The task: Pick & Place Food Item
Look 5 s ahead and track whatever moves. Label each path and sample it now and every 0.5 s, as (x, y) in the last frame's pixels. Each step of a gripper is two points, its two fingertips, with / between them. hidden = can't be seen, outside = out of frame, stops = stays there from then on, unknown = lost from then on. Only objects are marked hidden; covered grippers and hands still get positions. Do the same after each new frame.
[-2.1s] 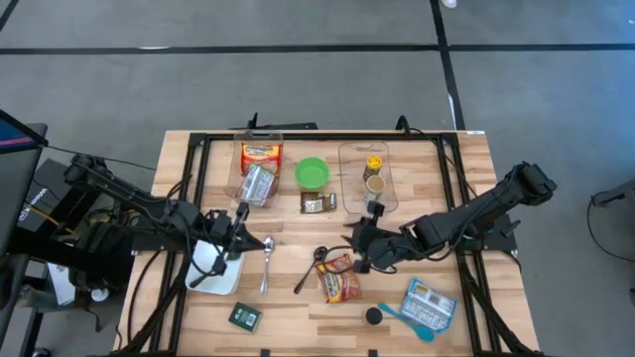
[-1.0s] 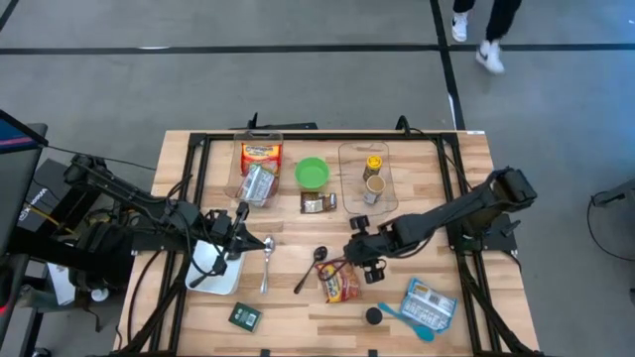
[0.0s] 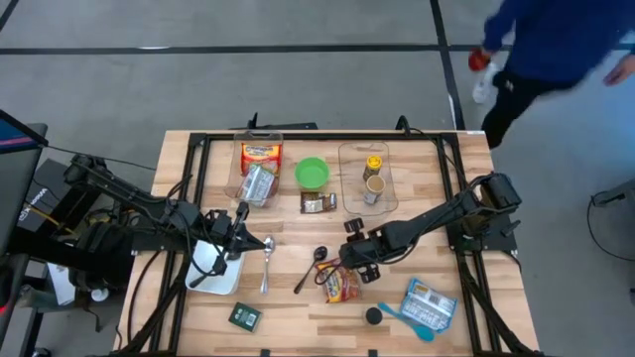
red and yellow snack bag: (338, 279) (338, 279) (338, 279) (338, 279) (338, 279) (338, 278) (338, 276) (338, 275) (336, 261) (334, 247) (331, 236)
robot's right gripper: (350, 256)/(347, 248) (349, 261)/(344, 248) (348, 263)/(344, 253) (348, 263)/(344, 254) (348, 262)/(344, 254) (347, 263)/(344, 256) (346, 260)/(346, 259) (346, 255)/(346, 255) (340, 241)/(340, 241) (343, 234)/(343, 234) (343, 222)/(343, 222)

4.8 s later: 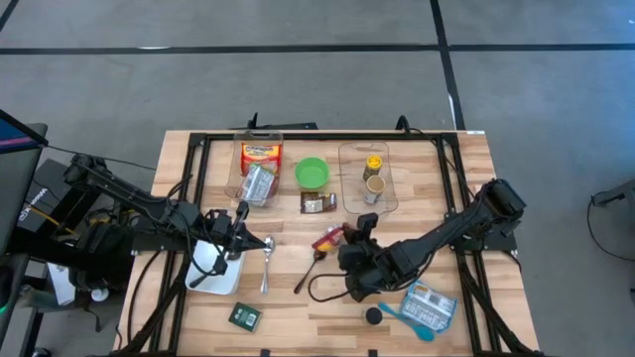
red and yellow snack bag: (331, 239) (331, 232) (329, 232) (317, 219) (309, 216) stops
robot's left gripper: (266, 246)/(266, 246) (266, 246)/(266, 246) (266, 246)/(266, 246) (267, 243)/(267, 243) (270, 224)/(270, 224) (283, 222)/(283, 222) (286, 223)/(287, 232) (291, 216)/(293, 235) (292, 208)/(294, 227) (294, 209)/(296, 228) (299, 208)/(301, 227)
robot's right gripper: (343, 228)/(343, 228) (343, 221)/(343, 221) (340, 220)/(340, 220) (328, 204)/(328, 204) (320, 202)/(320, 202) stops

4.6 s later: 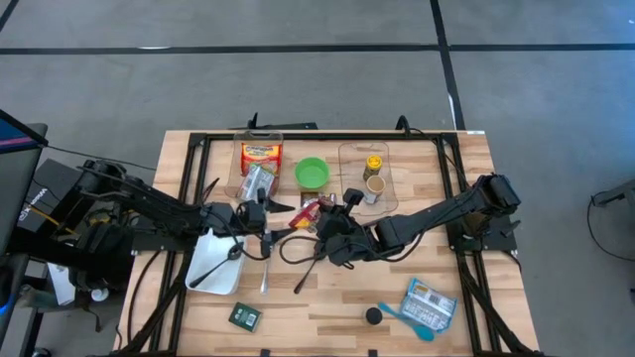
red and yellow snack bag: (309, 215) (309, 215) (310, 215) (311, 215) (311, 215) (311, 215) (308, 213) (304, 210) (299, 207) (283, 184) (273, 172)
robot's left gripper: (296, 210)/(298, 229) (299, 209)/(301, 226) (299, 213)/(300, 222) (300, 217)/(300, 218) (300, 217)/(300, 218) (300, 218)/(300, 218) (300, 218)/(300, 218) (300, 218)/(300, 218) (295, 207)/(295, 207) (277, 176)/(277, 176) (272, 164)/(272, 165)
robot's right gripper: (319, 202)/(319, 202) (319, 202)/(319, 202) (319, 202)/(319, 202) (319, 202)/(319, 202) (319, 203)/(319, 203) (319, 204)/(320, 202) (320, 208)/(325, 198) (333, 224)/(336, 213) (356, 211)/(359, 206) (358, 202)/(358, 202) (357, 201)/(357, 201)

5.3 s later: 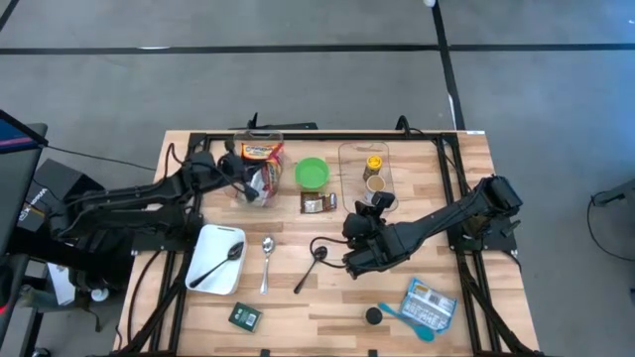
red and yellow snack bag: (271, 172) (268, 173) (266, 174) (264, 175) (262, 177) stops
robot's left gripper: (269, 161)/(269, 161) (261, 164)/(261, 164) (260, 170)/(260, 170) (253, 166)/(253, 166) (247, 161)/(247, 161) (249, 166)/(249, 166) (249, 164)/(251, 168) (244, 157)/(249, 165) (247, 163)/(252, 171) (246, 161)/(251, 169) (248, 152)/(253, 159)

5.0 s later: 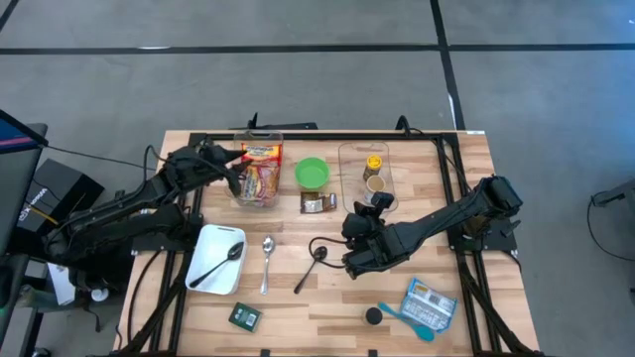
robot's left gripper: (248, 152)/(253, 159) (256, 170)/(257, 173) (256, 180)/(256, 180) (254, 182)/(254, 182) (263, 173)/(264, 173) (274, 194)/(274, 194) (273, 223)/(273, 223) (283, 219)/(283, 219) stops
robot's right gripper: (356, 202)/(356, 202) (355, 202)/(355, 202) (355, 202)/(355, 202) (355, 202)/(355, 202) (355, 202)/(355, 202) (355, 202)/(355, 202) (355, 197)/(355, 197) (354, 216)/(354, 216) (357, 258)/(357, 258) (362, 288)/(362, 288) (378, 307)/(378, 307)

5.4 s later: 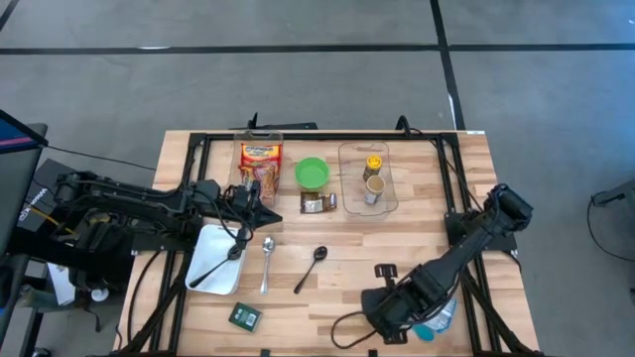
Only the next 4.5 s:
robot's right gripper: (376, 308)/(376, 308) (380, 314)/(380, 314) (381, 327)/(381, 327) (371, 319)/(371, 319) (369, 315)/(369, 315) (367, 316)/(365, 312) (377, 330)/(367, 309) (379, 325)/(370, 303) stops

